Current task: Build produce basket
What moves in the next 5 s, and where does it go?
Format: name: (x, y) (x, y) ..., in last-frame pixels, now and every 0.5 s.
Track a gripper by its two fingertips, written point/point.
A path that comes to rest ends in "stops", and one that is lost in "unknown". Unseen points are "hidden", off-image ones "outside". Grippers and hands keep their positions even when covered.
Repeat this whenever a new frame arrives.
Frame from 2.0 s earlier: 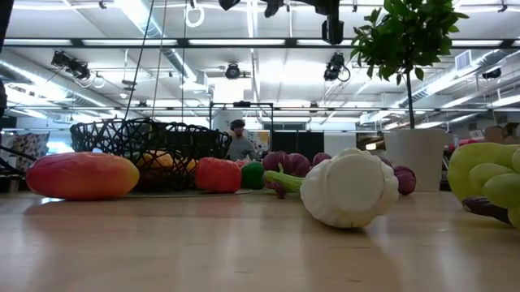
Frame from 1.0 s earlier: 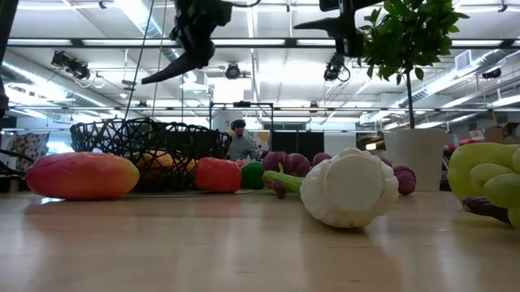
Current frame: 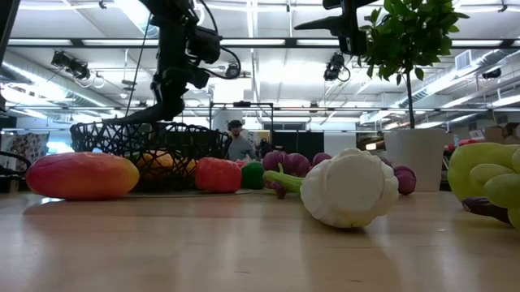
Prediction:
robot's left gripper: (167, 121)/(171, 121) (165, 121)/(172, 119) (196, 94)/(207, 83) (256, 26)/(270, 1) (272, 3)/outside outside outside outside (272, 0)/outside outside outside
robot's right gripper: outside/(297, 31) (314, 13)/(326, 48) (463, 27)/(473, 62) outside outside outside outside outside outside (489, 97)/(499, 110) (374, 8)/(377, 23)

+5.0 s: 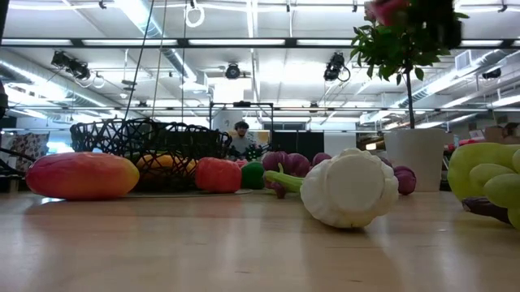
red chili pepper: (385, 8) (341, 4) (307, 1) (294, 1) (291, 0) hidden hidden hidden (213, 62) (169, 90) (149, 160)
robot's left gripper: outside outside outside (295, 14)/outside (296, 13)/outside (299, 7)/outside outside (289, 16)/(295, 8) (225, 67)/(229, 63) (180, 99)/(184, 98) (165, 112)/(175, 109)
robot's right gripper: (374, 8)/(377, 23) outside/(334, 9) outside/(303, 12) outside/(295, 6) outside/(293, 1) outside outside/(293, 0) outside/(295, 28) (299, 9)/(305, 44) (314, 30)/(324, 64) (320, 37)/(331, 71)

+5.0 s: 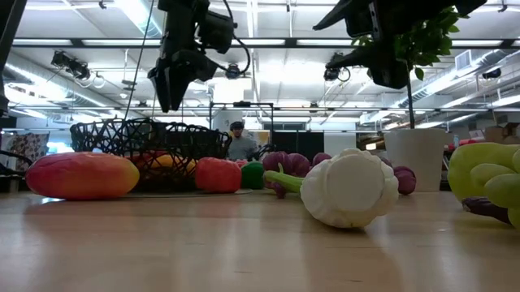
green pear: (486, 173) (486, 173) (486, 173) (486, 173) (486, 173) (486, 173) (486, 173) (490, 172) (453, 100) (399, 40) (355, 18)
robot's left gripper: (165, 112)/(175, 109) (217, 51)/(233, 35) outside outside outside outside outside outside outside outside outside
robot's right gripper: (320, 37)/(331, 71) (413, 81)/(425, 111) (456, 96)/(465, 118) (503, 91)/(502, 112) (516, 102)/(505, 120) (500, 104)/(472, 125) (493, 142)/(467, 155) (509, 182)/(479, 183) (463, 100)/(457, 132) outside/(371, 33) outside/(342, 29)

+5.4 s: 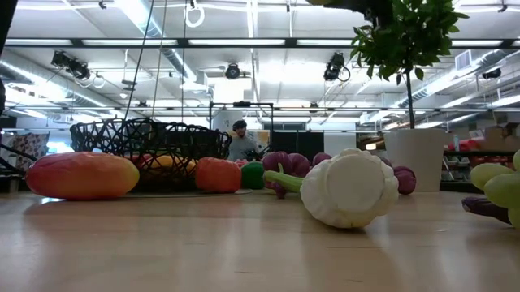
green pear: (320, 0) hidden hidden (296, 0) (249, 32) (206, 65) (198, 71) (185, 89) (173, 108) (164, 123) (165, 123)
robot's left gripper: outside outside outside outside (241, 27)/(244, 26) (200, 56)/(206, 59) (191, 63)/(201, 66) (180, 82)/(186, 86) (161, 114)/(168, 118) stops
robot's right gripper: outside/(323, 7) outside outside outside outside/(311, 8) outside/(314, 2) outside/(317, 0) outside/(317, 2) outside/(319, 7) outside/(321, 12) outside/(321, 11)

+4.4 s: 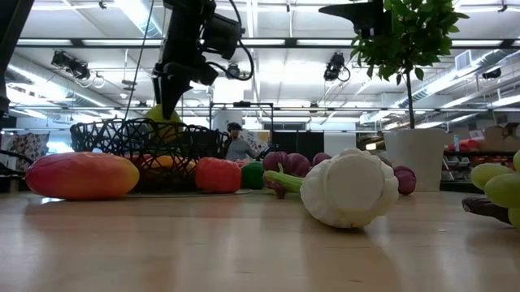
green pear: (163, 123) (165, 123) (164, 124) (167, 121) (182, 117) (194, 117) (204, 118) (202, 134) (199, 154) (197, 163) (197, 163)
red bell pepper: (218, 175) (218, 175) (218, 175) (218, 175) (218, 175) (224, 175) (232, 175) stops
orange-yellow fruit: (166, 167) (166, 167) (166, 167) (166, 167) (166, 167) (172, 167) (179, 167) (179, 167) (171, 165) (166, 164) (166, 164)
robot's left gripper: (161, 113)/(166, 117) (162, 112)/(167, 117) (165, 112)/(164, 117) (171, 110)/(161, 113) (183, 105)/(185, 112) (192, 113)/(198, 109) (206, 112)/(214, 107) (205, 97)/(206, 93) (204, 91)/(202, 96) (196, 91)/(202, 97) (216, 93)/(237, 73)
robot's right gripper: outside/(321, 12) outside/(321, 11) outside/(321, 10) outside/(332, 31) outside/(334, 44) outside/(331, 49) (310, 11)/(324, 56) (272, 46)/(289, 85) (251, 59)/(263, 98) (282, 67)/(300, 104) (392, 105)/(416, 131)

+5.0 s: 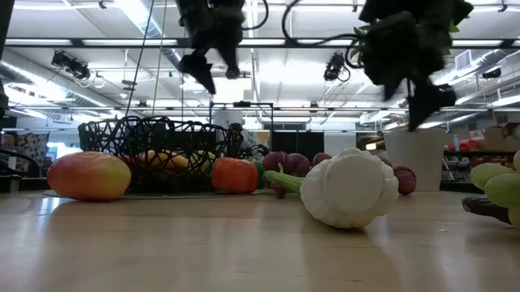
red-yellow mango: (89, 176) (89, 176) (89, 176) (89, 176) (89, 176) (89, 176) (88, 176) (87, 176) (86, 176) (84, 176) (76, 176)
robot's left gripper: (216, 93)/(237, 73) (306, 6)/outside (280, 11)/outside (131, 56)/(109, 6) (115, 106)/(47, 83) (127, 131)/(66, 122) (111, 154)/(48, 152) (117, 165)/(67, 172) (116, 165)/(72, 170) (124, 153)/(107, 155) (104, 153)/(63, 153)
robot's right gripper: (392, 105)/(416, 131) outside outside outside outside outside outside outside outside outside outside

